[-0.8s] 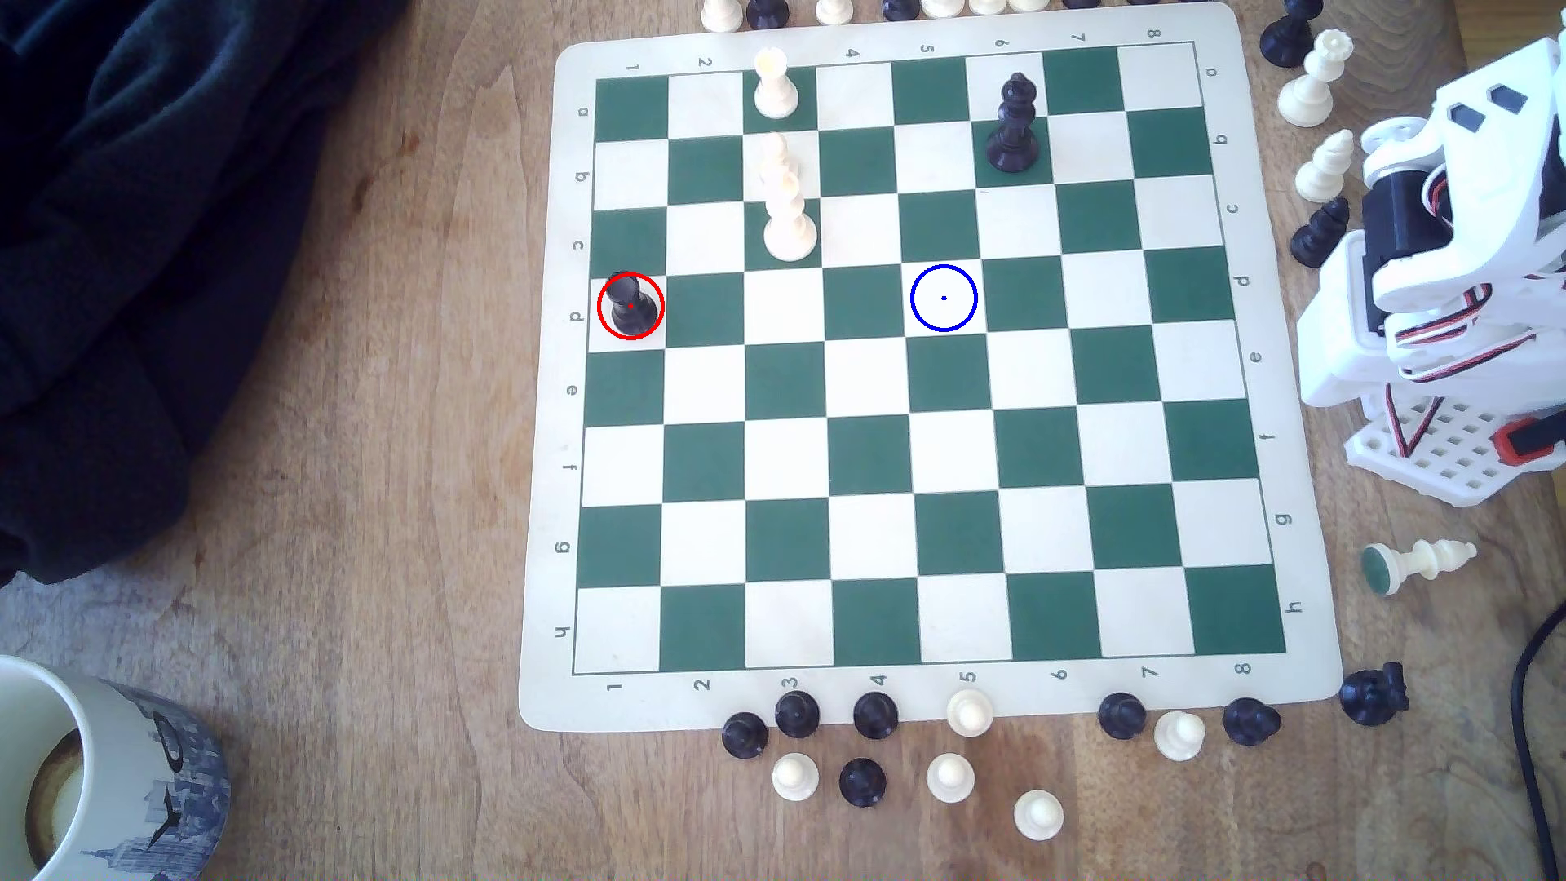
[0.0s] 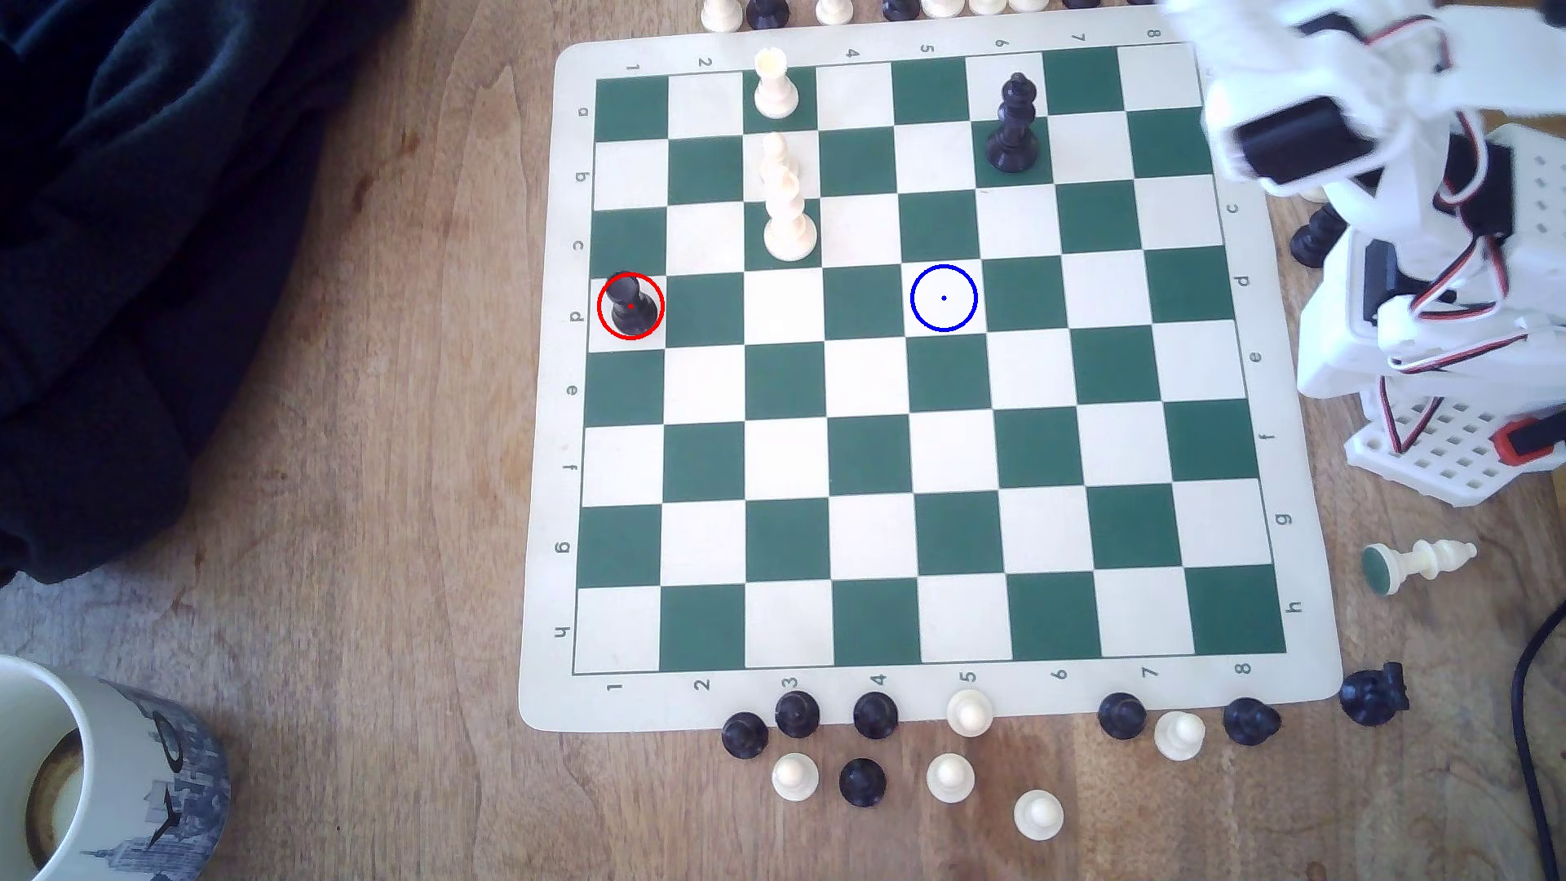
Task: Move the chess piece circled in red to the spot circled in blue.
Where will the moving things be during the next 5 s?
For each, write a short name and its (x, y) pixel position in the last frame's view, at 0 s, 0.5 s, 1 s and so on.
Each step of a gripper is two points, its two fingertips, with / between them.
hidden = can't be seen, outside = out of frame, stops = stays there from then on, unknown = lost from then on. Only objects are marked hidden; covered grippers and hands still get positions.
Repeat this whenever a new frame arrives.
black rook: (631, 306) (631, 306) (631, 306) (631, 306) (631, 306) (631, 306) (631, 306) (631, 306) (628, 301) (631, 290) (712, 284)
gripper: outside (818, 144)/(818, 144) (726, 198)/(727, 191) (652, 256)/(659, 228) (631, 259)/(641, 229) (609, 278)/(621, 241) (627, 307)/(638, 271) (623, 321)/(633, 287) (623, 320)/(628, 303) (610, 300)/(615, 282) (707, 288)/(712, 269)

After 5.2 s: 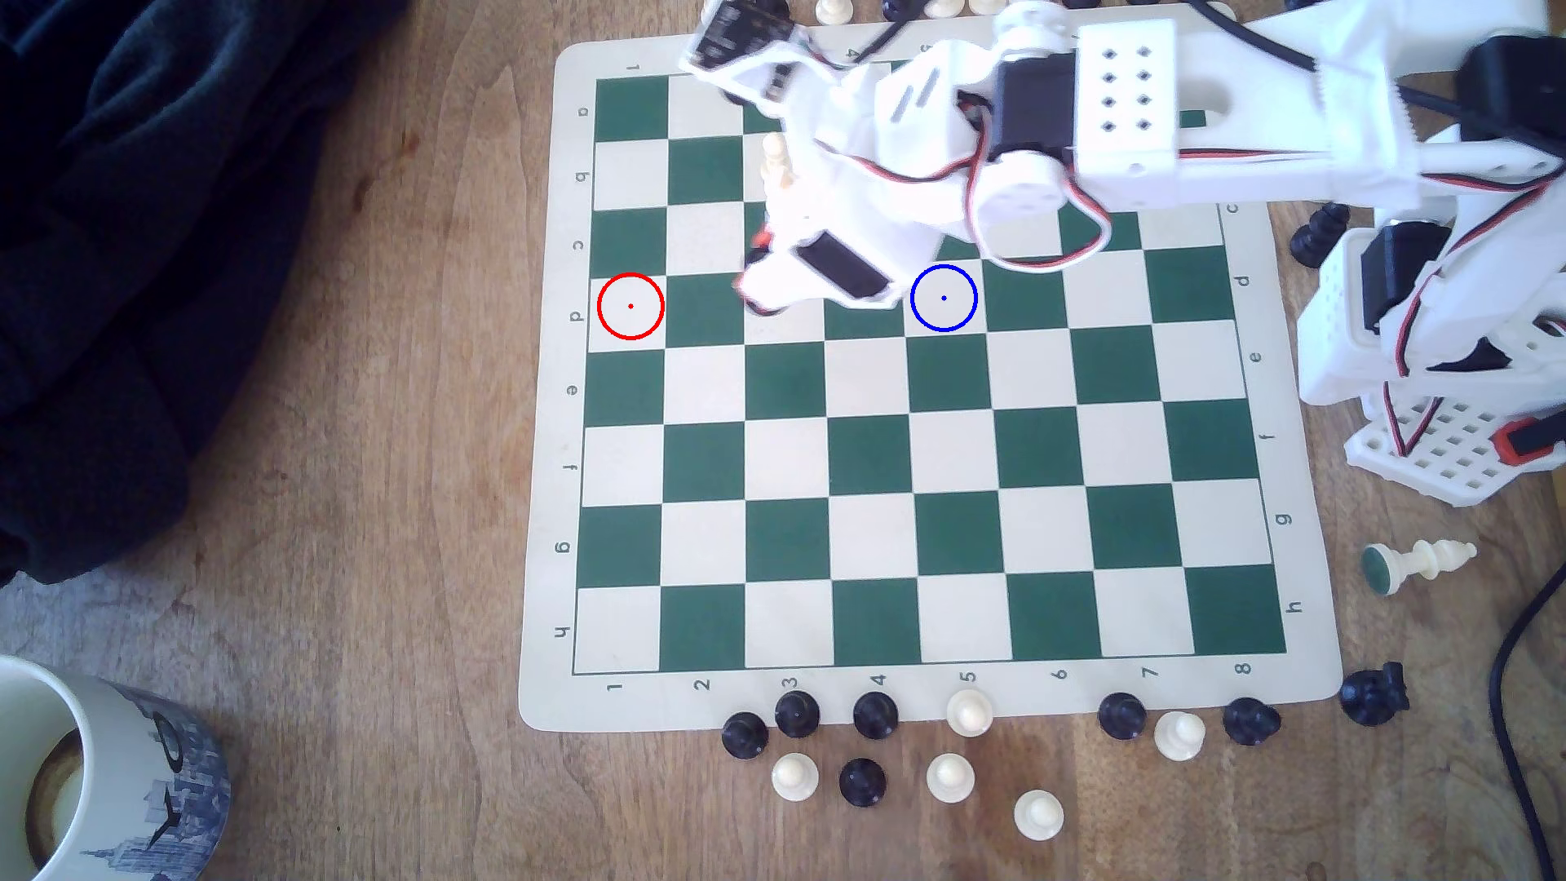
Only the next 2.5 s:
black rook: (763, 284) (870, 284) (930, 281) (942, 294) stops
gripper: (761, 295)/(765, 276) (870, 274)/(876, 256) (919, 287)/(925, 270) (931, 300)/(937, 284) stops

